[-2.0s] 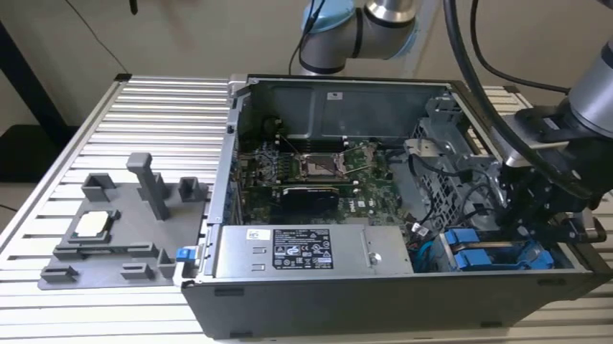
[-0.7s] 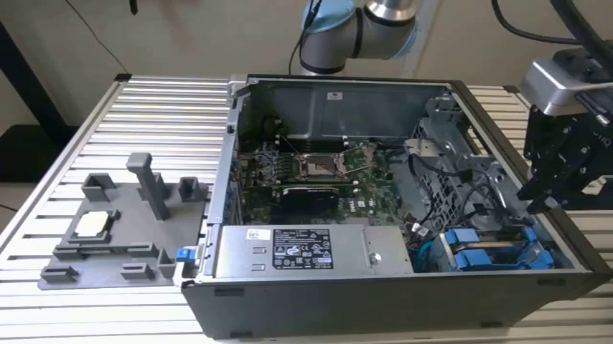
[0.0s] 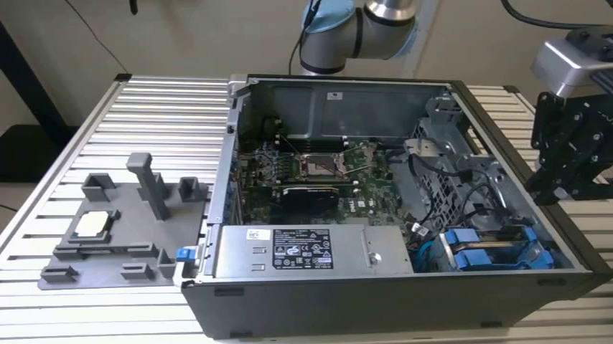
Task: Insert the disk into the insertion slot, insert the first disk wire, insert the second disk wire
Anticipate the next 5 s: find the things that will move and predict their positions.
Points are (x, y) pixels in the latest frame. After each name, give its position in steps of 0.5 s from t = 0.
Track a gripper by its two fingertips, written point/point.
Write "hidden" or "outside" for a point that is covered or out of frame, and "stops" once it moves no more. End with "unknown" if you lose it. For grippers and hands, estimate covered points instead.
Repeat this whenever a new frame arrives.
gripper: (535, 190)/(544, 203) (533, 188)/(542, 200) (525, 178)/(533, 189) (516, 167)/(523, 178) (504, 164)/(511, 174) (490, 165)/(496, 175) (484, 169)/(492, 180) (479, 170)/(486, 180) (472, 165)/(479, 175) (468, 167)/(475, 177) (466, 170)/(474, 180)

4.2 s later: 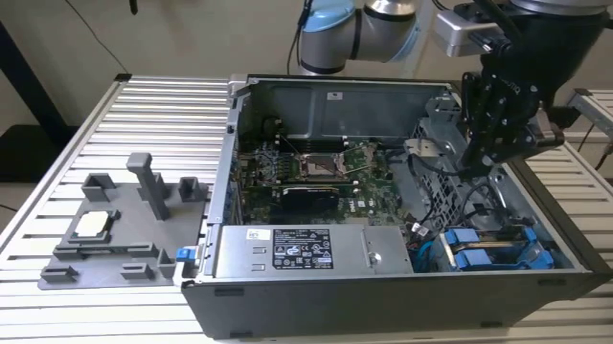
gripper: (470, 166)/(477, 176) (467, 169)/(475, 178) (464, 171)/(472, 181) (458, 172)/(466, 181) (456, 173)/(463, 182) (458, 175)/(466, 184) (459, 177)/(467, 186) (462, 180)/(465, 184) stops

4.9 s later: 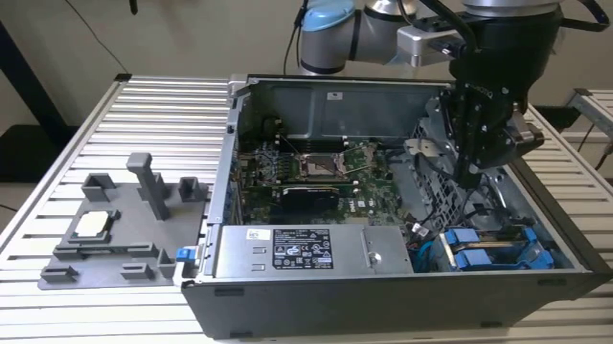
black disk cable with connector: (436, 176) (441, 179) (445, 182) (450, 185) (457, 189) (465, 194) (467, 195) (464, 193) (461, 192) (458, 190) (456, 189)
gripper: (464, 183)/(467, 186) (468, 187)/(471, 190) (473, 193)/(476, 197) (481, 202)/(484, 205) (489, 210)/(493, 214) (498, 219)/(502, 223) (507, 228)/(511, 232) (508, 229)/(512, 233) (505, 226)/(509, 230) (497, 214)/(501, 219) (491, 203)/(494, 207)

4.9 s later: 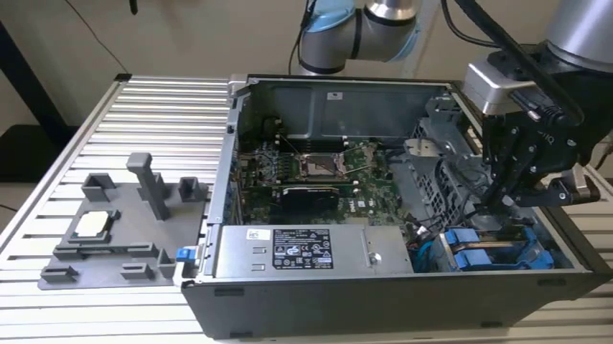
gripper: (492, 205)/(495, 210) (488, 198)/(491, 203) (488, 199)/(491, 203) (490, 199)/(493, 204) (493, 200)/(496, 205) (497, 206)/(499, 210) (494, 206)/(497, 211) (494, 205)/(496, 210) (495, 209)/(497, 213) (497, 217)/(500, 221) (497, 217)/(500, 222)

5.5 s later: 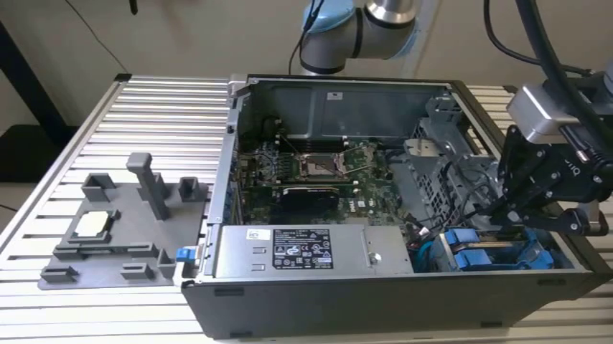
gripper: (496, 217)/(498, 221) (495, 217)/(498, 221) (494, 219)/(497, 224) (493, 221)/(496, 226) (493, 223)/(495, 228) (493, 224)/(495, 229) (493, 226)/(495, 230) (492, 227)/(495, 232) (491, 229)/(493, 233) stops

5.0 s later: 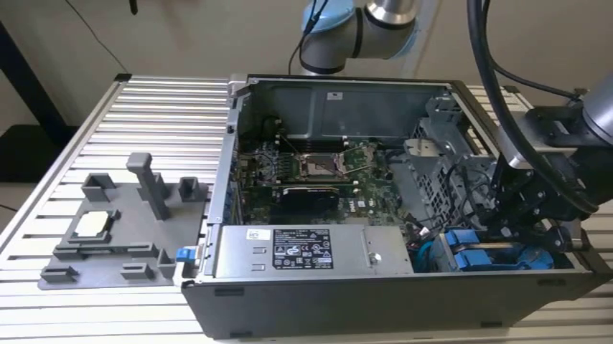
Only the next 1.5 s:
gripper: (489, 226)/(494, 237) (492, 223)/(497, 233) (496, 218)/(501, 229) (505, 207)/(511, 218)

